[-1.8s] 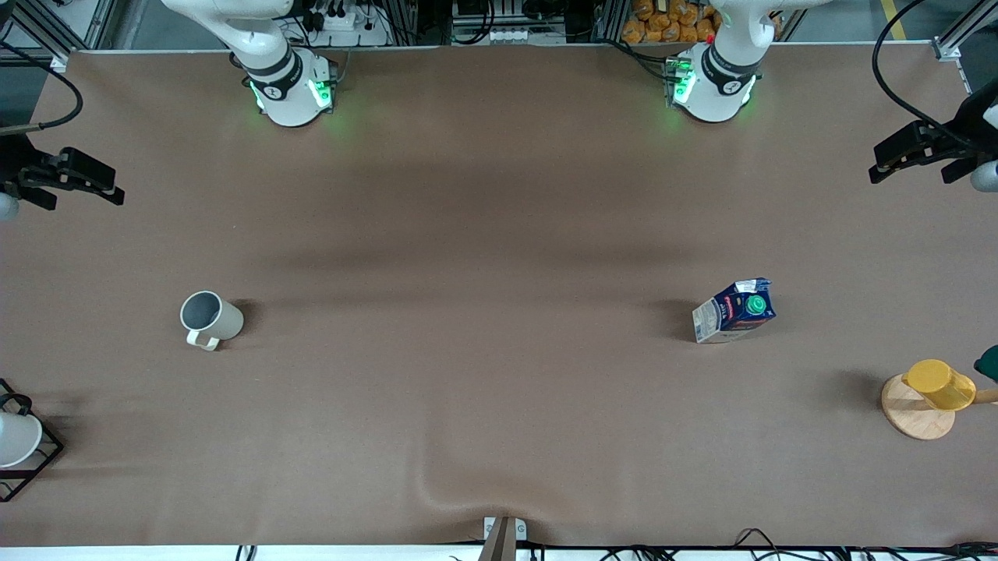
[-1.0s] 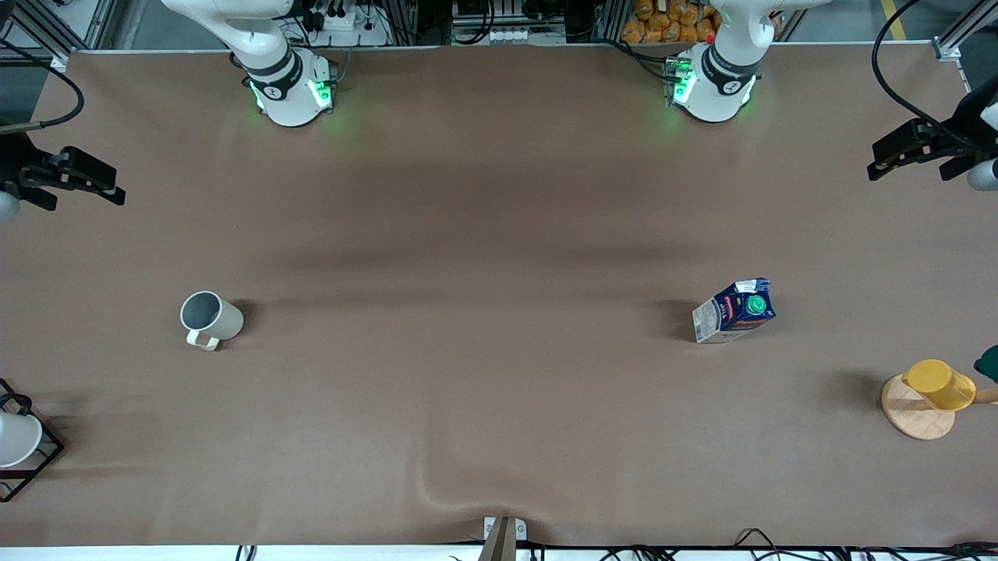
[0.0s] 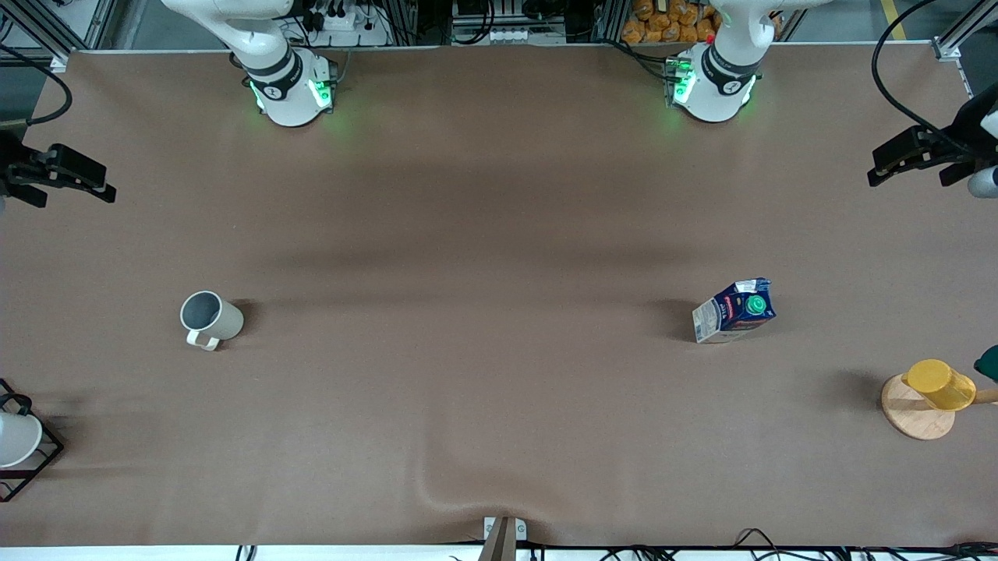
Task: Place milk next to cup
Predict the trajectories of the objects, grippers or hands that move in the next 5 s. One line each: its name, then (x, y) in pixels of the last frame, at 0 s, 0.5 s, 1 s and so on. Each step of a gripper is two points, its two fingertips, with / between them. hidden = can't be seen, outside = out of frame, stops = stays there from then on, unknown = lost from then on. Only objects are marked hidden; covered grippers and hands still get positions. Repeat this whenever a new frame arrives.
grey mug: (210, 319) (210, 319) (210, 319) (210, 319) (210, 319) (210, 319) (227, 327) (243, 334) (325, 330) (421, 325) (466, 320)
blue and white milk carton: (734, 310) (734, 310) (734, 310) (734, 310) (734, 310) (734, 310) (737, 312) (740, 314) (749, 303) (760, 288) (748, 278)
robot's left gripper: (872, 182)/(938, 181) (868, 211)/(931, 208) (837, 263)/(890, 259) (768, 289)/(817, 287) (746, 296)/(792, 294) (734, 300)/(780, 300) (730, 301)/(772, 302) (738, 304)/(766, 305) (765, 294)/(794, 294) (777, 274)/(807, 270) (751, 268)/(780, 263)
robot's right gripper: (48, 201)/(111, 196) (60, 232)/(121, 228) (121, 325)/(170, 325) (153, 339)/(196, 342) (162, 334)/(201, 341) (175, 333)/(212, 339) (195, 335)/(204, 337) (215, 354)/(223, 356) (329, 349)/(337, 353) (413, 345)/(421, 351) (449, 332)/(456, 338)

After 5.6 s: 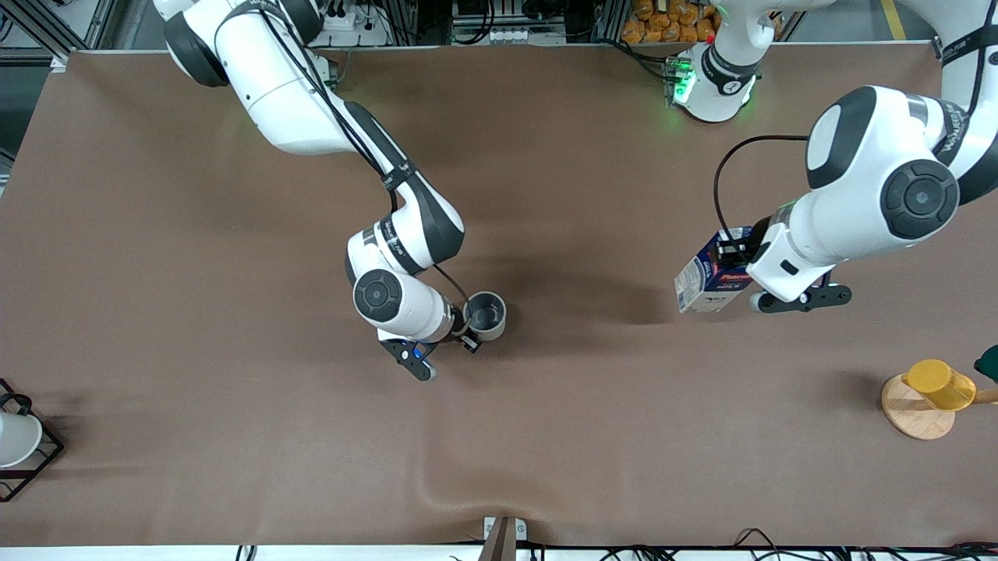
blue and white milk carton: (717, 271) (659, 249) (593, 233) (526, 223) (497, 229) (497, 245) (499, 248) (499, 251) (499, 253) stops
robot's left gripper: (717, 259)/(746, 255) (668, 242)/(697, 238) (594, 214)/(624, 210) (513, 210)/(540, 207) (478, 223)/(503, 220) (483, 232)/(508, 228) (484, 235)/(509, 232) (484, 240)/(509, 236) (485, 242)/(510, 239) stops
robot's right gripper: (462, 327)/(474, 337) (424, 330)/(454, 361) (302, 347)/(335, 375) (188, 334)/(227, 347) (93, 290)/(144, 290) (61, 250)/(120, 245) (55, 222)/(114, 218) (41, 212)/(102, 212) (26, 211)/(90, 210) stops

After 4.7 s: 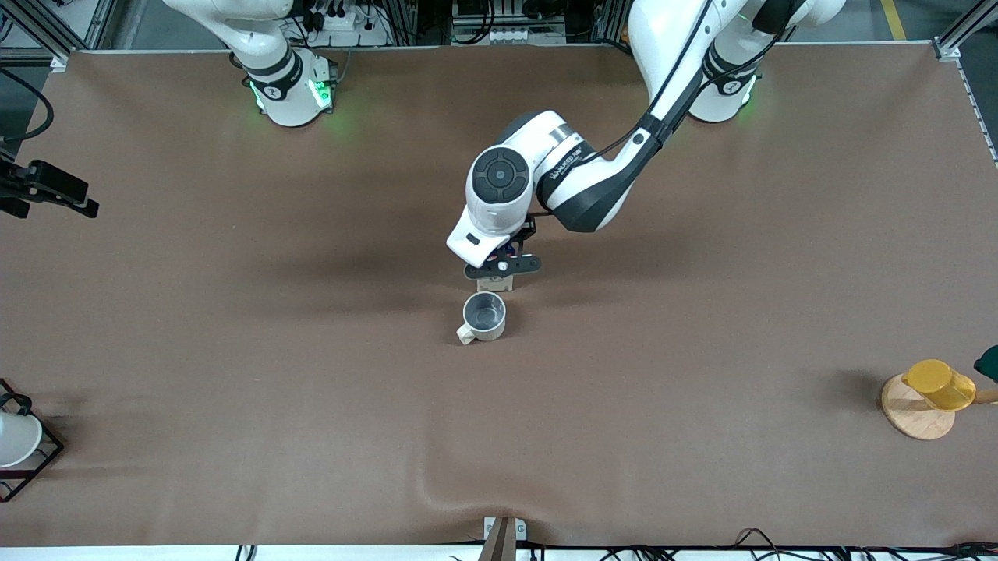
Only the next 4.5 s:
robot's left gripper: (481, 244)/(506, 241) (474, 246)/(511, 242) (467, 246)/(513, 241) (536, 254)/(589, 241) (686, 279)/(740, 257) (760, 250)/(821, 236) (826, 191)/(895, 191) (849, 187)/(915, 188) (849, 184)/(915, 185) (855, 182)/(922, 183)

